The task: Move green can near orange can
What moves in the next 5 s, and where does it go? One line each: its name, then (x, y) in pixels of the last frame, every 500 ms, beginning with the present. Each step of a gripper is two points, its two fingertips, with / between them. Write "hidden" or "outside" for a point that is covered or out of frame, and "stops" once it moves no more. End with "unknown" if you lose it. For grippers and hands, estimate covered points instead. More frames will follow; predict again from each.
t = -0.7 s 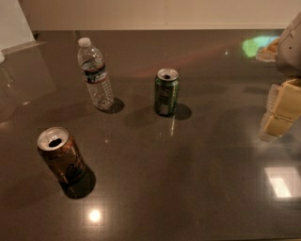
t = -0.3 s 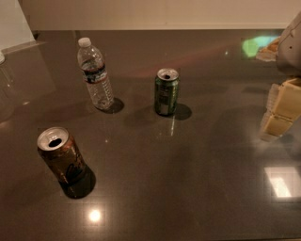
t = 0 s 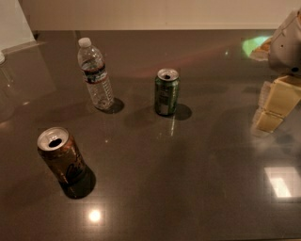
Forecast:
green soda can: (166, 92) (166, 92) (166, 92) (166, 92) (166, 92) (166, 92) (167, 92) (168, 93) (160, 93) (145, 98) (129, 113)
robot gripper: (256, 134)/(250, 56) (232, 126)/(234, 57) (212, 119)/(219, 57) (195, 112)/(205, 57) (178, 105)/(191, 57) (167, 104)/(179, 56) (162, 99)/(171, 61) (159, 93)/(164, 69) (150, 92)/(154, 71) (135, 98)/(139, 75) (119, 114)/(121, 88)

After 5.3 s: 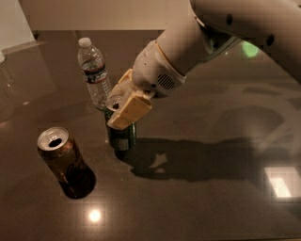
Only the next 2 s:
green soda can: (120, 123) (114, 132) (111, 136) (109, 137) (108, 139)
robot gripper: (110, 125)/(111, 97) (103, 135)/(102, 105) (101, 143)/(99, 107) (101, 150)/(98, 104) (102, 158)/(97, 102)

